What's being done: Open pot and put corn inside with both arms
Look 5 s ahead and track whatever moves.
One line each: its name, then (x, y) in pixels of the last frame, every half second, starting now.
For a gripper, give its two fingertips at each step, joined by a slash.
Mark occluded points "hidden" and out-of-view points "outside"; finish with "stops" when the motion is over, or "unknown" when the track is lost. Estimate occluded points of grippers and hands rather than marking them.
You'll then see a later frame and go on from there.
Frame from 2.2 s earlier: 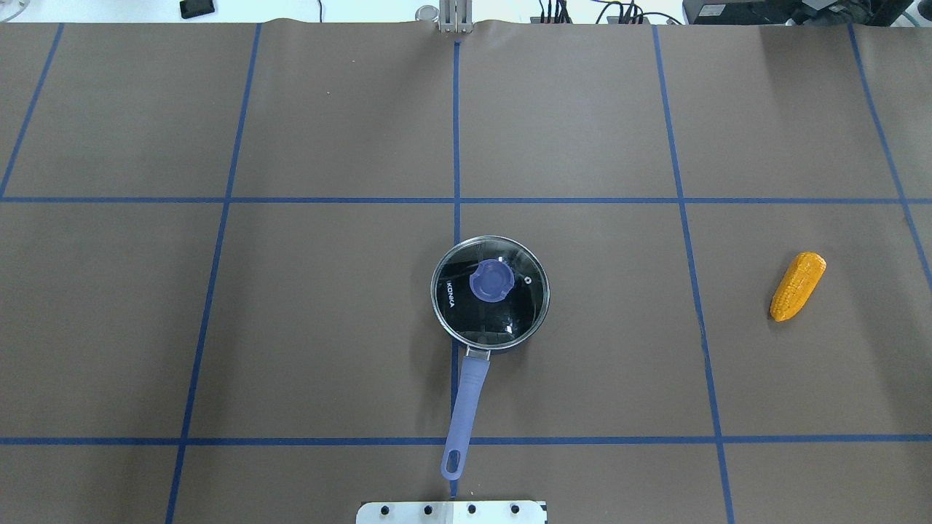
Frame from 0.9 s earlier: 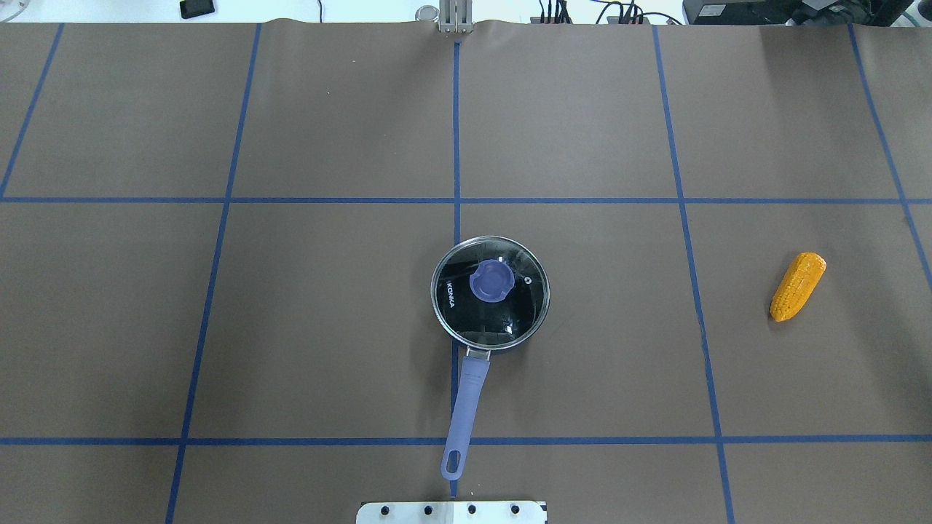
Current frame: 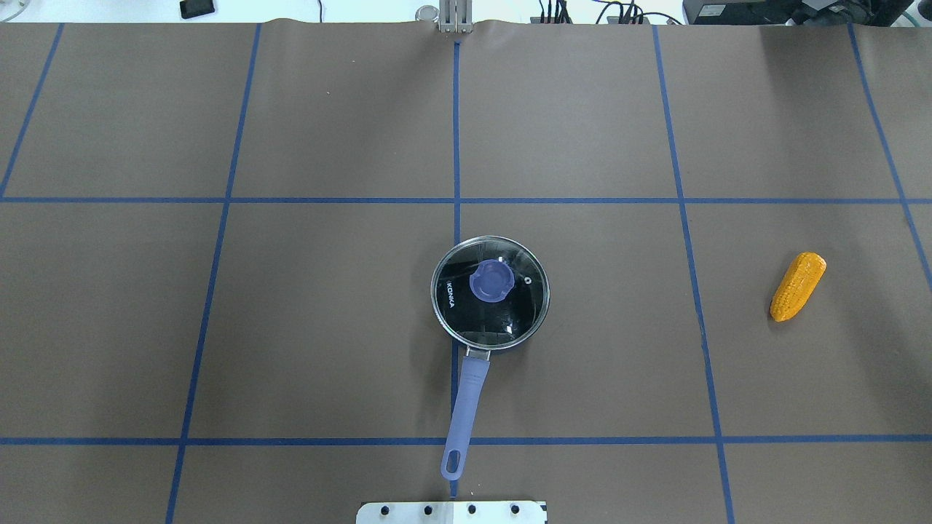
glass lid with blue knob: (491, 291) (491, 291) (491, 291) (491, 291) (491, 291) (491, 291) (491, 291) (491, 291) (490, 292) (479, 295) (357, 268)
robot's left gripper: outside (108, 171)/(161, 186) (296, 221)/(359, 234) (426, 243)/(490, 253) (463, 255)/(523, 266) (463, 258)/(522, 272) (464, 261)/(523, 274) (467, 268)/(525, 282) (475, 267)/(515, 277) (470, 266)/(510, 279) (363, 237)/(399, 257)

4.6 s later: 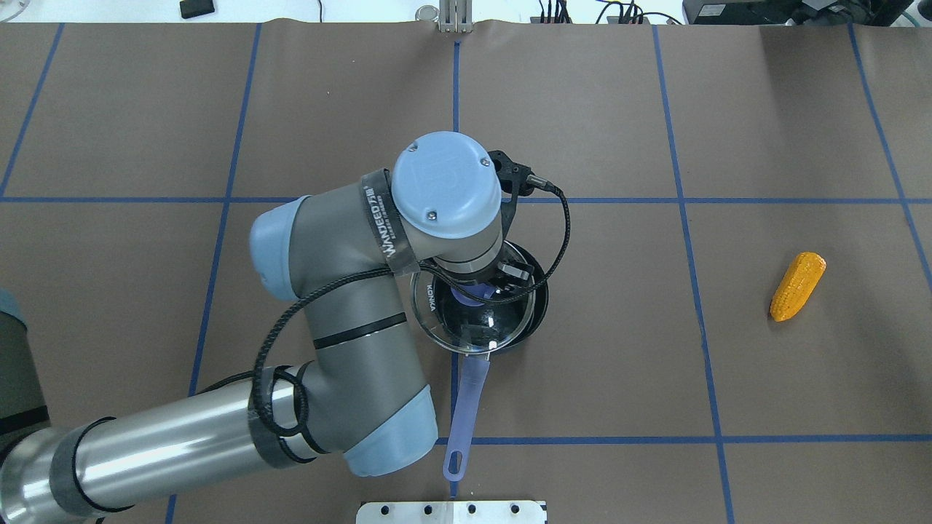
glass lid with blue knob: (475, 295) (334, 263) (209, 249) (125, 260) (93, 270) (101, 278) stops
robot's left gripper: (462, 265)/(501, 279) (337, 230)/(372, 252) (198, 223)/(225, 249) (90, 237)/(110, 266) (87, 247)/(104, 275) (90, 250)/(107, 279) (15, 195)/(49, 231) outside outside stops
robot's right gripper: outside outside outside outside (931, 141)/outside (931, 141)/outside (930, 141)/outside (890, 150)/outside (801, 212)/(861, 213) (790, 246)/(844, 253) (777, 252)/(823, 259)

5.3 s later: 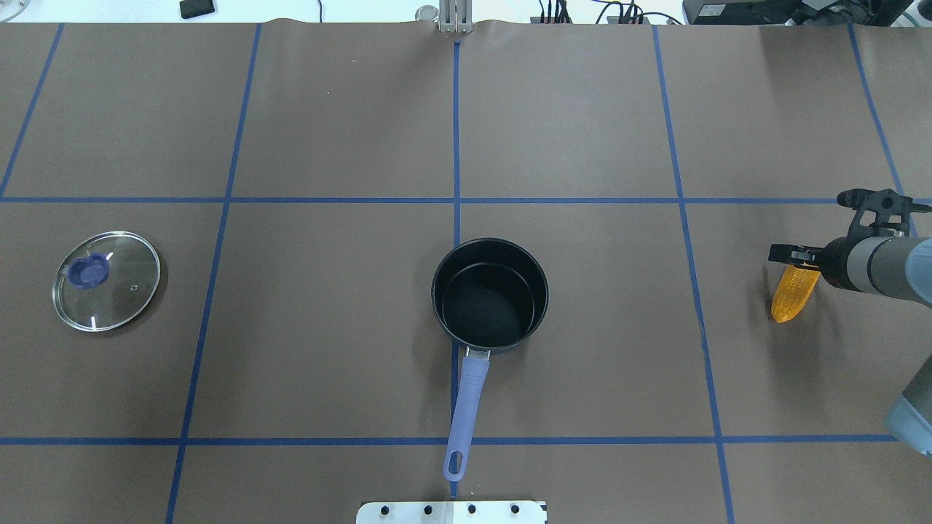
yellow corn cob: (798, 287) (744, 262) (613, 212) (509, 246) (478, 299) (485, 295) stops
robot's right gripper: (776, 256)/(815, 262) (736, 237)/(760, 240) (599, 179)/(622, 184) (492, 208)/(516, 215) (478, 224)/(528, 235) (543, 172)/(601, 182) (707, 98)/(768, 95) (914, 96)/outside outside outside outside

